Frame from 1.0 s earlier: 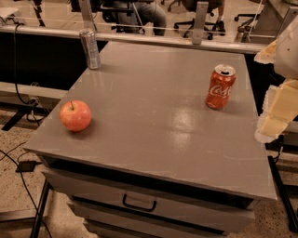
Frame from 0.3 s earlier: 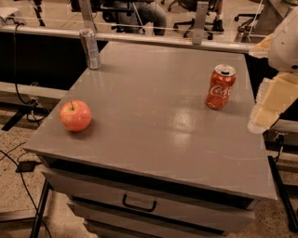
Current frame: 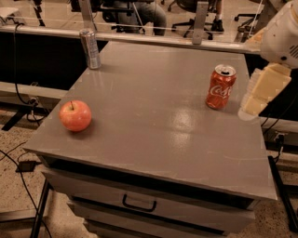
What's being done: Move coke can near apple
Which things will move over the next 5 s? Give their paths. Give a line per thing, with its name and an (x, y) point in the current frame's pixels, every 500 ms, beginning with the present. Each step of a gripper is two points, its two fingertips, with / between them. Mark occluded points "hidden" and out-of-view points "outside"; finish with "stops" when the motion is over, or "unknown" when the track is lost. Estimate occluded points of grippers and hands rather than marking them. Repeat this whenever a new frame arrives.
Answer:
red Coca-Cola can: (221, 87) (221, 87) (221, 87) (221, 87) (220, 87) (217, 89) (208, 84) (182, 77) (149, 77) (120, 85) (105, 93)
robot gripper with yellow fingers: (244, 116)/(245, 45) (235, 102)/(241, 40) (226, 93)/(238, 40) (222, 92)/(233, 53) (216, 92)/(222, 68) (211, 89)/(216, 73) (204, 83)/(208, 69) (180, 77)/(184, 62) (146, 78)/(151, 63) (117, 86)/(121, 71) (102, 94)/(104, 78)

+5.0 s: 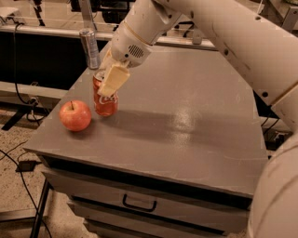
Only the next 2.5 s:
red Coca-Cola can: (105, 93) (102, 99) (103, 101) (104, 102) stops
robot gripper with yellow fingers: (102, 94)/(104, 78) (99, 101)/(100, 83) (101, 106)/(97, 80) (105, 110)/(96, 71) (114, 108)/(102, 55) (121, 106)/(106, 45)

